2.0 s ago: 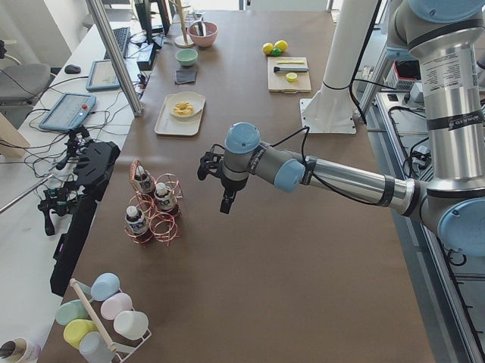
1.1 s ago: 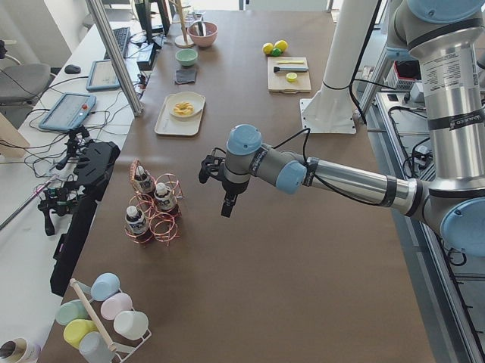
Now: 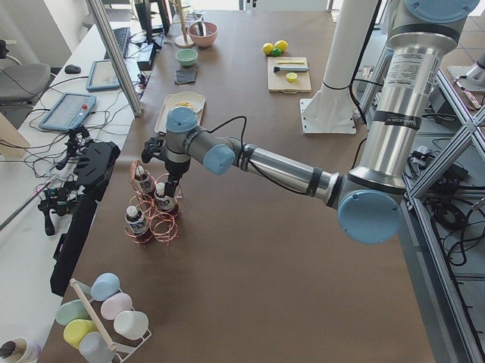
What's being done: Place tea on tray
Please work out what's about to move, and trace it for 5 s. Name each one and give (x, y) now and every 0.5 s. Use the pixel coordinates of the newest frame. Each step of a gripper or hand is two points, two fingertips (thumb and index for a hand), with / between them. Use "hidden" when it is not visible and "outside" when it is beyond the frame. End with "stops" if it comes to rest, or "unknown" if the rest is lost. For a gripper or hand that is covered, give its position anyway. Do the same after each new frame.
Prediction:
tea bottle with white cap: (166, 200) (168, 198) (169, 197) (168, 185) (176, 160) (194, 132) (213, 104) (238, 99) (246, 101) (250, 103) (251, 104)
copper wire bottle rack: (154, 207) (156, 207) (158, 207) (162, 202) (164, 199) stops
tea bottle with white cap: (137, 223) (141, 223) (145, 222) (156, 218) (163, 215) stops
hand on the left: outside outside (31, 69)/(34, 73) (57, 65)/(60, 70) (77, 63)/(80, 69) stops
hand on the right: outside outside outside outside outside outside (71, 30)/(76, 33) (108, 33)/(115, 34) (116, 33)/(124, 34) (116, 33)/(124, 33) (111, 34)/(119, 35)
robot's left gripper: (172, 197)/(180, 179) (158, 198)/(165, 181) (164, 193)/(167, 186) (165, 179)/(168, 172) (156, 147)/(159, 140) (172, 115)/(174, 108) (207, 87)/(206, 82) (239, 85)/(238, 81) (249, 90)/(247, 86) (252, 91)/(250, 87) (253, 87)/(250, 75)
robot's right gripper: (252, 10)/(247, 6) (254, 11)/(248, 7) (254, 11)/(248, 7) (253, 11)/(248, 7) (253, 11)/(248, 7) (250, 9)/(245, 5) (248, 8)/(243, 4) (248, 9)/(243, 5) (249, 9)/(244, 5) (249, 9)/(244, 5) (238, 8)/(235, 4)

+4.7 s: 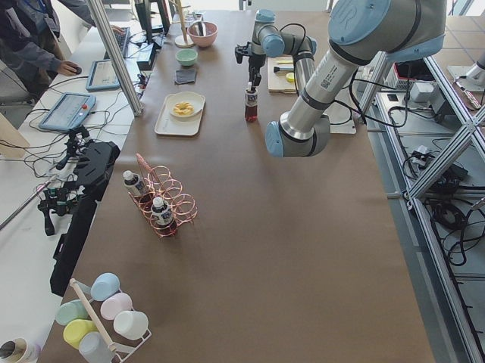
tea bottle with white cap: (251, 104) (251, 104) (251, 104) (251, 104) (251, 104) (251, 104) (242, 102) (219, 98) (197, 94) (183, 95) (178, 103)
hand on the right: (116, 33)/(124, 33) (109, 34)/(116, 36) (102, 36)/(109, 38) (97, 38)/(103, 41) (104, 34)/(111, 37) (112, 31)/(119, 33) (113, 31)/(121, 33) (106, 36)/(113, 39) (99, 41)/(106, 45) (99, 42)/(105, 46) (107, 39)/(113, 41)
robot's left gripper: (252, 91)/(250, 85) (251, 85)/(249, 73) (248, 95)/(247, 82) (237, 108)/(239, 95) (231, 114)/(236, 101) (230, 115)/(235, 102) (231, 115)/(235, 102) (232, 115)/(236, 102) (236, 118)/(240, 105) (231, 137)/(237, 122) (211, 164)/(221, 146)
robot's right gripper: (247, 9)/(243, 4) (233, 11)/(230, 7) (227, 34)/(228, 30) (244, 62)/(246, 58) (256, 77)/(257, 69) (252, 86)/(252, 78) (249, 90)/(249, 84) (240, 80)/(240, 77) (196, 72)/(198, 68) (171, 83)/(173, 79) (167, 95)/(169, 91)

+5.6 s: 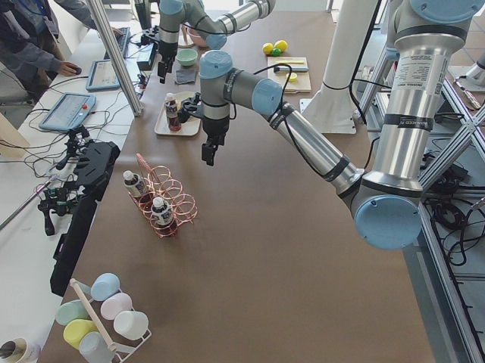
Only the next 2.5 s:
robot's left gripper: (210, 165)/(221, 146) (207, 171)/(218, 152) (208, 201)/(220, 179) (217, 220)/(229, 197) (221, 225)/(233, 202) (226, 237)/(238, 213)
robot's right gripper: (160, 84)/(167, 74) (181, 58)/(183, 49) (206, 32)/(203, 23) (221, 10)/(216, 2) (233, 1)/outside (233, 1)/outside

